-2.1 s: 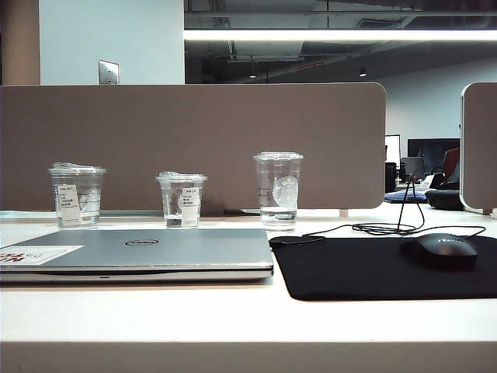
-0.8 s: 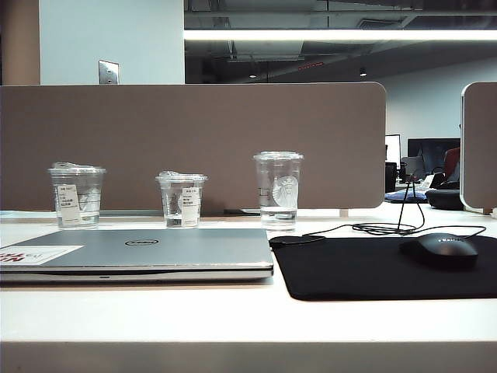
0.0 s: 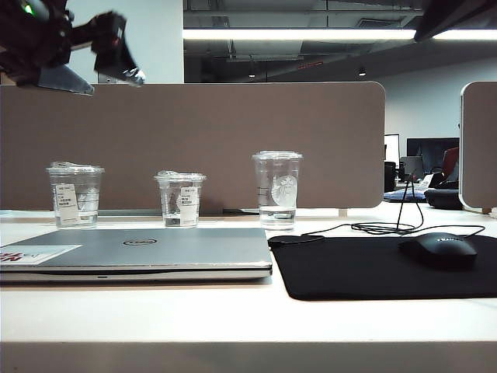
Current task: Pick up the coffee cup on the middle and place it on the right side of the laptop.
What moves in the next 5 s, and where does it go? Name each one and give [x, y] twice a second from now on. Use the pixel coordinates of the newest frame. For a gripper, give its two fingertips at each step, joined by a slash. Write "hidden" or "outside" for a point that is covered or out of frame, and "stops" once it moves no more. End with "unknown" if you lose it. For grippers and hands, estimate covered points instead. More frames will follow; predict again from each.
short clear plastic lidded cup with label: [182, 200] [182, 200] [182, 200] [182, 200] [181, 200] [180, 200] [181, 200] [181, 198] [186, 186] [201, 156] [266, 103]
robot's left gripper: [95, 92]/[143, 84] [129, 171]/[172, 170] [155, 191]/[194, 188] [160, 208]/[198, 206] [161, 211]/[199, 210] [166, 212]/[203, 212] [170, 206]/[206, 206] [174, 206]/[204, 205] [176, 203]/[200, 203] [199, 165]/[219, 161] [249, 95]/[261, 77]
robot's right gripper: [415, 42]/[415, 42] [389, 61]/[389, 61] [389, 75]/[389, 75] [396, 77]/[396, 77] [397, 96]/[397, 96] [395, 113]/[395, 113] [394, 116]/[394, 116] [394, 116]/[394, 116] [394, 116]/[394, 116] [404, 113]/[404, 113] [445, 71]/[445, 71]

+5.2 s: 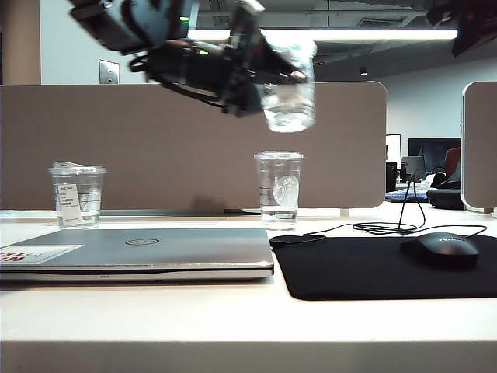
short clear plastic lidded cup with label: [288, 84] [350, 135] [354, 190] [356, 210] stops
robot's left gripper: [292, 97]/[305, 77] [344, 155]/[371, 145] [347, 217]/[382, 212] [339, 220]/[394, 213] [328, 217]/[387, 208] [305, 240]/[371, 237] [298, 57]/[300, 56] outside [30, 19]/[32, 20] [8, 94]/[9, 94] outside
robot's right gripper: [456, 59]/[456, 59] [466, 38]/[466, 38] [468, 38]/[468, 38] [469, 37]/[469, 37] [476, 24]/[476, 24] [483, 16]/[483, 16] outside outside outside outside outside

